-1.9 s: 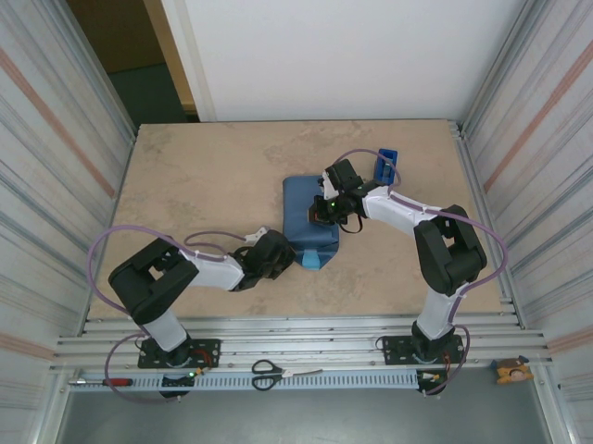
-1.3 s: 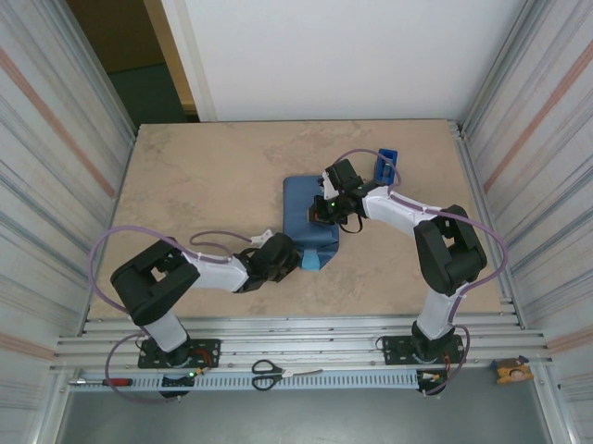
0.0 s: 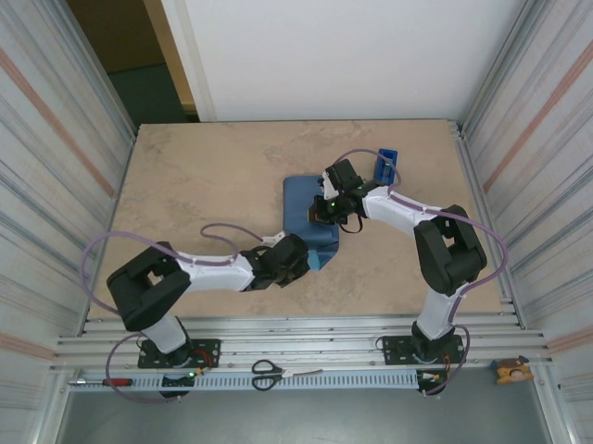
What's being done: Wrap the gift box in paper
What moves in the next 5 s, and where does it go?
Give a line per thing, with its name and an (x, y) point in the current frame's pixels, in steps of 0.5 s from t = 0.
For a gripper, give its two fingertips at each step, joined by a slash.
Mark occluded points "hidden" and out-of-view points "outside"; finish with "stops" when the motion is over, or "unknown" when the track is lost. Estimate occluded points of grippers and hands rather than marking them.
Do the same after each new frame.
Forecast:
robot's left gripper: (304, 265)/(305, 265) (279, 239)/(281, 238) (258, 214)/(273, 205) (278, 213)/(294, 203) (286, 210)/(303, 199) (283, 222)/(301, 210) (287, 246)/(307, 237) (274, 242)/(298, 235) (245, 235)/(268, 228) stops
robot's right gripper: (310, 220)/(311, 220) (310, 219)/(310, 219) (314, 202)/(324, 203) (345, 202)/(359, 210) (332, 205)/(346, 214) (323, 214)/(337, 222) (324, 222)/(338, 230) (347, 229)/(360, 237) (340, 271)/(344, 274) (331, 271)/(335, 275) (330, 271)/(332, 273)

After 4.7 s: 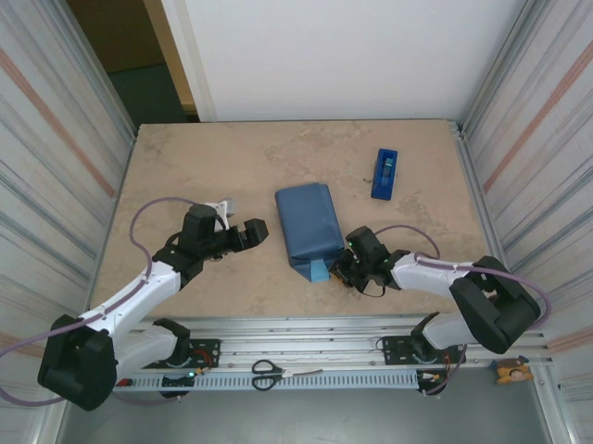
robot's left gripper: (245, 235)/(267, 229) (245, 238)/(267, 231) (246, 237)/(268, 231) (254, 239)/(275, 232) (275, 236)/(293, 229) (281, 239)/(297, 233) (283, 239)/(298, 232) (291, 244)/(305, 237) (294, 248)/(309, 240) stops
robot's right gripper: (331, 271)/(334, 274) (329, 271)/(332, 273) (327, 269)/(328, 270) (327, 268)/(331, 272) (327, 269)/(331, 272) (325, 268)/(329, 271) (321, 258)/(324, 261) (327, 266)/(332, 271) (338, 267)/(343, 273) stops

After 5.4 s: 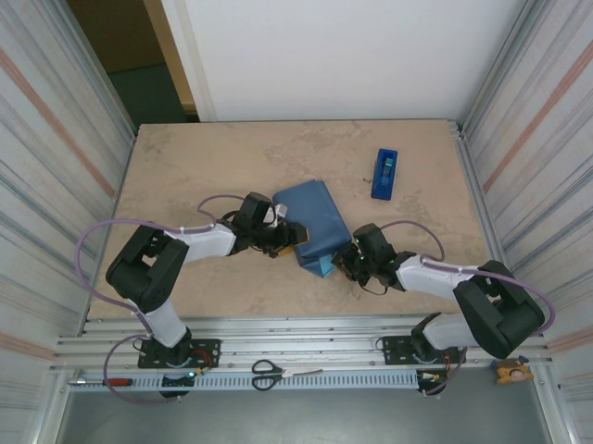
robot's left gripper: (294, 248)/(309, 240) (294, 248)/(308, 241) (292, 243)/(309, 237) (292, 231)/(311, 246) (311, 249)/(317, 281) (312, 238)/(320, 269) (312, 234)/(320, 264) (311, 238)/(318, 264) (309, 240)/(317, 261) stops
robot's right gripper: (333, 261)/(337, 265) (333, 260)/(336, 263) (335, 260)/(336, 261) (335, 257)/(336, 258) (335, 257)/(336, 258) (335, 256)/(336, 257) (335, 255)/(335, 256) (334, 255)/(336, 257) (338, 252)/(342, 258) (348, 266)/(348, 266) (334, 261)/(335, 261)

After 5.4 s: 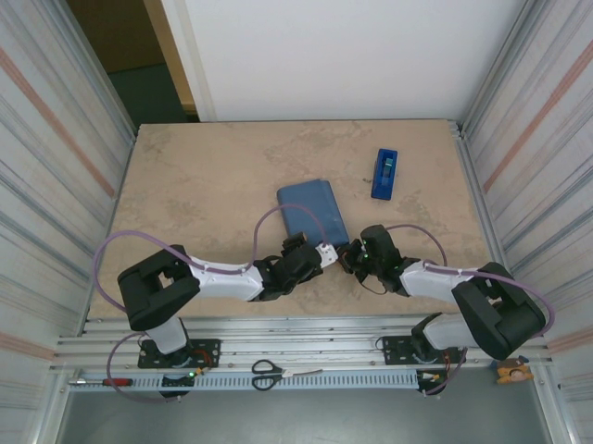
robot's right gripper: (334, 255)/(334, 255) (335, 255)/(335, 256) (334, 258)/(335, 258) (330, 250)/(330, 250) (330, 248)/(330, 248) (329, 247)/(329, 247) (329, 247)/(329, 247) (331, 247)/(331, 247) (341, 243)/(341, 243) (383, 217)/(383, 218) (397, 189)/(399, 191)

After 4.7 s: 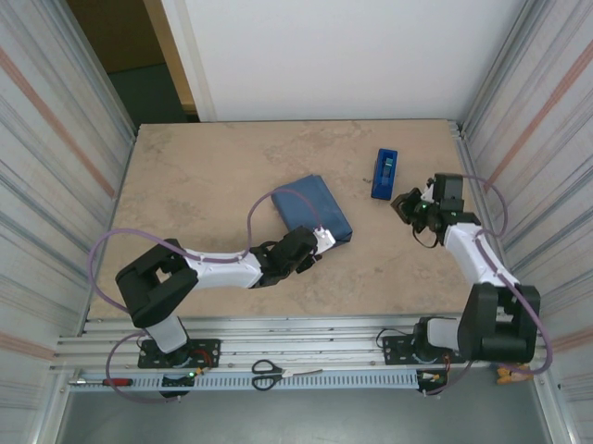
strip of clear tape: (385, 176) (385, 176) (385, 176) (385, 176) (385, 176) (385, 174) (385, 169) (385, 181) (385, 190) (385, 194) (384, 195)
robot's right gripper: (392, 204)/(393, 205) (394, 182)/(397, 185) (388, 174)/(390, 177) (386, 175)/(389, 179) (385, 175)/(386, 177) (386, 175)/(386, 176) (387, 168)/(387, 168) (386, 185)/(386, 185) (385, 199)/(385, 199) (384, 202)/(384, 203) (384, 205)/(385, 206)

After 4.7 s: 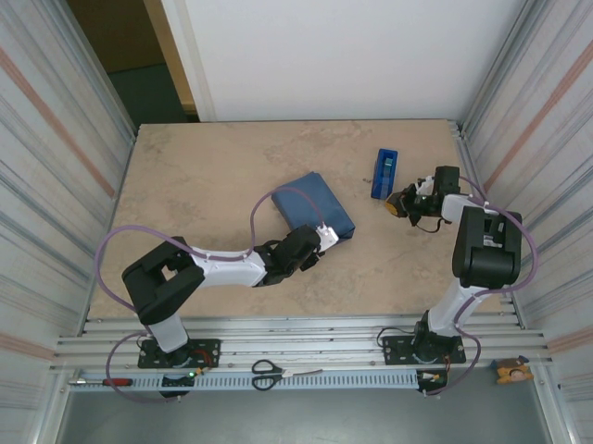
strip of clear tape: (385, 195) (384, 196) (388, 198) (389, 202) (385, 204) (369, 203) (347, 223) (339, 238) stops
robot's right gripper: (384, 203)/(384, 204) (386, 205)/(386, 205) (390, 203)/(390, 203) (395, 206)/(395, 206) (389, 211)/(389, 211) (375, 205)/(375, 205) (342, 219)/(342, 220) (338, 236)/(338, 236) (337, 240)/(338, 240) (334, 236)/(338, 241) (331, 230)/(341, 241)

